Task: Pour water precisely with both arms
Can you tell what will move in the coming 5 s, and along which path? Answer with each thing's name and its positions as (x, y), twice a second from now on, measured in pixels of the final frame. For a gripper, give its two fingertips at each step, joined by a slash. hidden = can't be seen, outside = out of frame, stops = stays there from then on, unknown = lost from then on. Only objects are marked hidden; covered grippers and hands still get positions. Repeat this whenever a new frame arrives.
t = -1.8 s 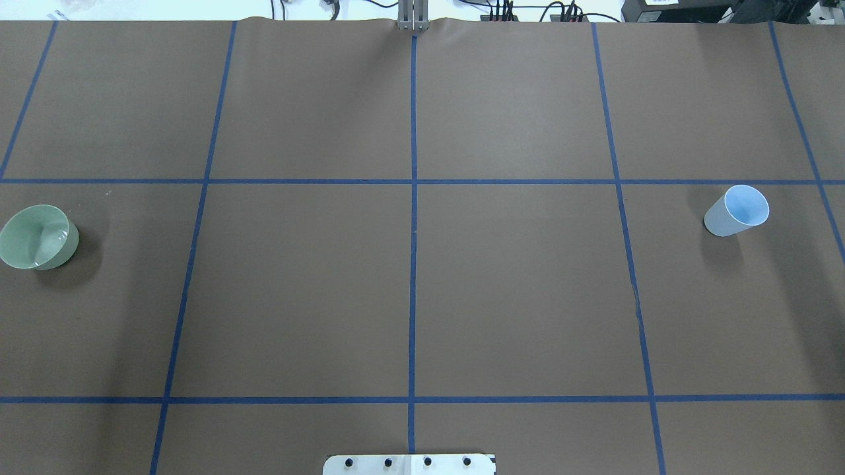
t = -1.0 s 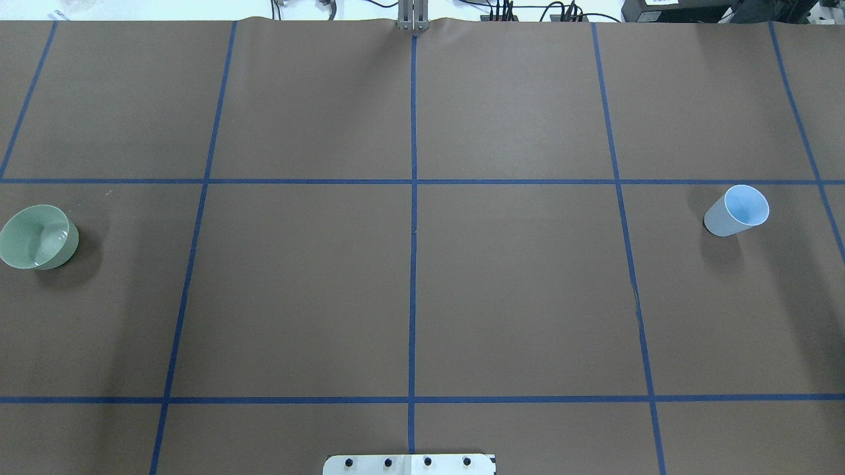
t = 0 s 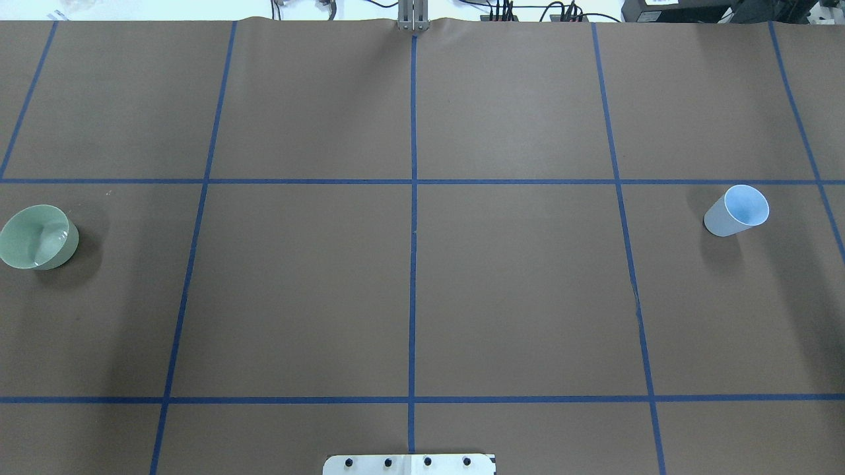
pale green bowl: (38, 237) (38, 237) (38, 237) (40, 237) (43, 237) (47, 236) (93, 213) (160, 185) (290, 190) (396, 216) (415, 226)
robot's left gripper: outside outside outside outside/(15, 225) outside/(22, 237) (18, 232)/(19, 232) (53, 212)/(54, 212) (139, 182)/(141, 182) (273, 191)/(274, 191) (373, 219)/(374, 219) (384, 227)/(386, 227)

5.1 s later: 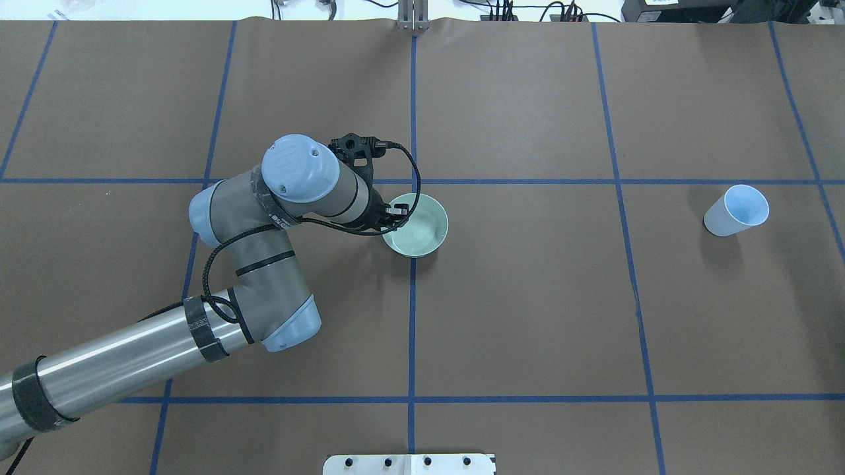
robot's left gripper: (383, 226)/(389, 226) (364, 217)/(410, 216) (248, 205)/(296, 213) (49, 160)/(91, 181) outside outside outside outside outside stops
robot's right gripper: outside outside outside (830, 172)/outside (731, 188)/(782, 194) (706, 211)/(759, 223) (701, 219)/(752, 235) (711, 210)/(760, 229) (698, 203)/(745, 221) (707, 203)/(754, 220) (711, 201)/(748, 215)

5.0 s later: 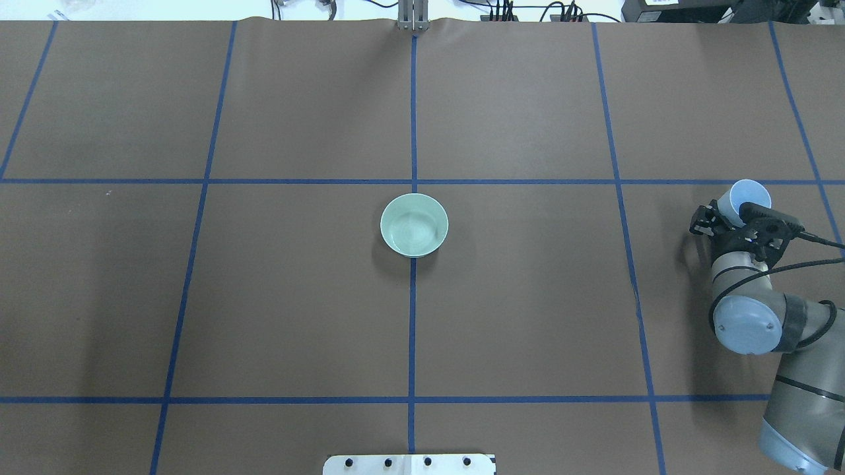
light blue cup: (739, 206) (719, 187) (694, 170) (612, 181) (530, 192) (473, 217) (453, 235) (452, 243) (455, 244) (448, 242) hidden
robot's right gripper: (710, 202)/(749, 216) (711, 186)/(747, 198) (666, 169)/(700, 180) (588, 166)/(622, 173) (500, 198)/(535, 189) (460, 237)/(489, 214) (443, 259)/(469, 233) (443, 260)/(471, 235) (444, 256)/(474, 231) (439, 257)/(469, 234) (435, 255)/(466, 232)

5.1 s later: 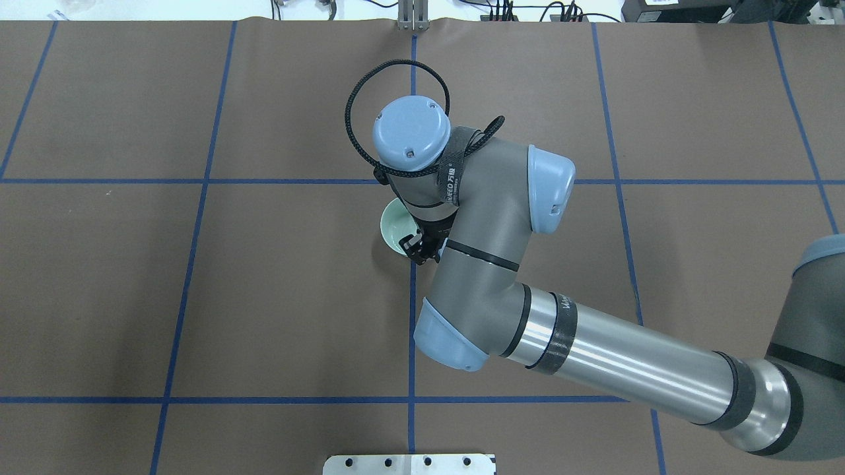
light blue cup: hidden hidden (438, 237) (440, 236) (442, 234) (441, 232) (434, 223) hidden (474, 170) (517, 165) (600, 172)
robot's right gripper: (435, 255)/(466, 233) (423, 254)/(455, 231) (430, 259)/(463, 235) (430, 258)/(463, 234) (434, 257)/(467, 231) (436, 255)/(469, 229) (427, 246)/(459, 220) (418, 208)/(452, 185) (449, 190)/(484, 168) (494, 182)/(528, 164) (566, 185)/(602, 172)

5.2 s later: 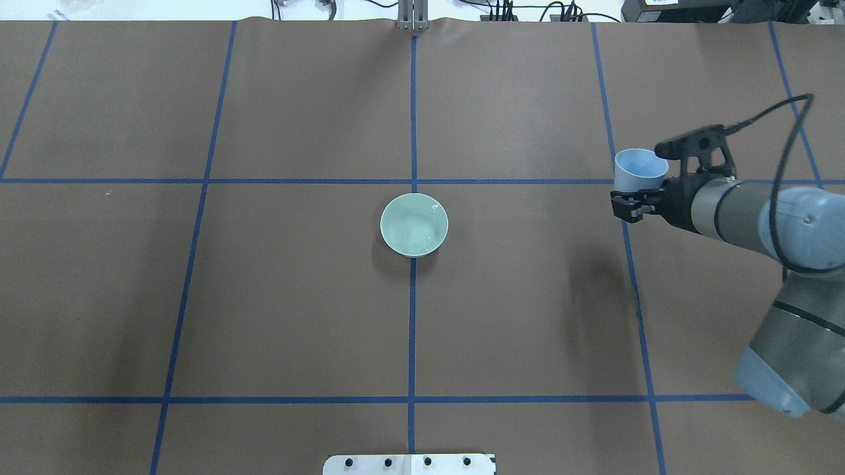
light blue cup: (639, 175) (696, 182) (736, 185) (738, 193) (740, 201) stops
robot's left gripper: outside outside outside outside outside outside outside outside outside outside outside/(13, 105)
robot's right gripper: (607, 192)/(642, 181) (666, 194)/(700, 185) (706, 193)/(739, 186) (718, 196)/(751, 190) (714, 198)/(756, 190) (709, 191)/(756, 183) (710, 184)/(756, 174) (724, 166)/(769, 155) (754, 136)/(795, 127) (797, 132)/(840, 123) (842, 138)/outside

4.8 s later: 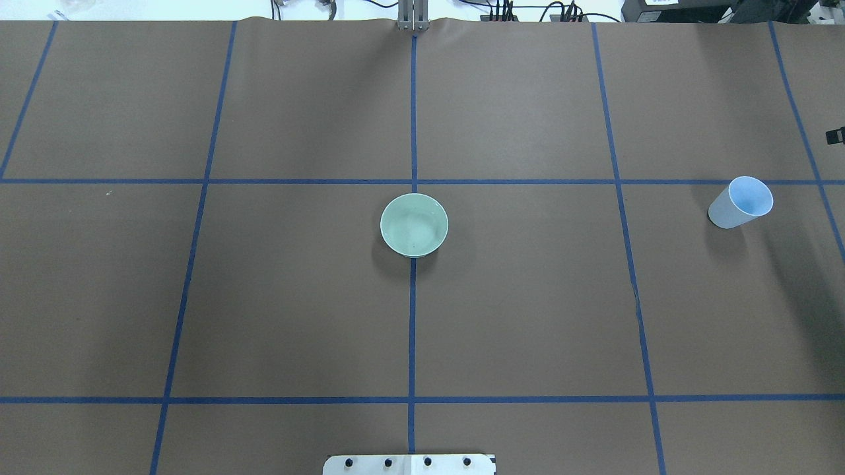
pale green bowl: (415, 226) (415, 226) (415, 226) (415, 226) (415, 226) (415, 226) (415, 226) (415, 226) (416, 220) (320, 212) (184, 209)
robot's left gripper: outside (48, 115)/(104, 111) (176, 155)/(231, 151) (255, 182)/(307, 177) (312, 216)/(360, 217) (336, 232)/(383, 228) (358, 231)/(401, 223) (377, 233)/(390, 231) (386, 228)/(387, 228) (308, 211)/(310, 211) (149, 198)/(150, 198)
robot's right gripper: (827, 135)/outside outside outside outside outside outside stops

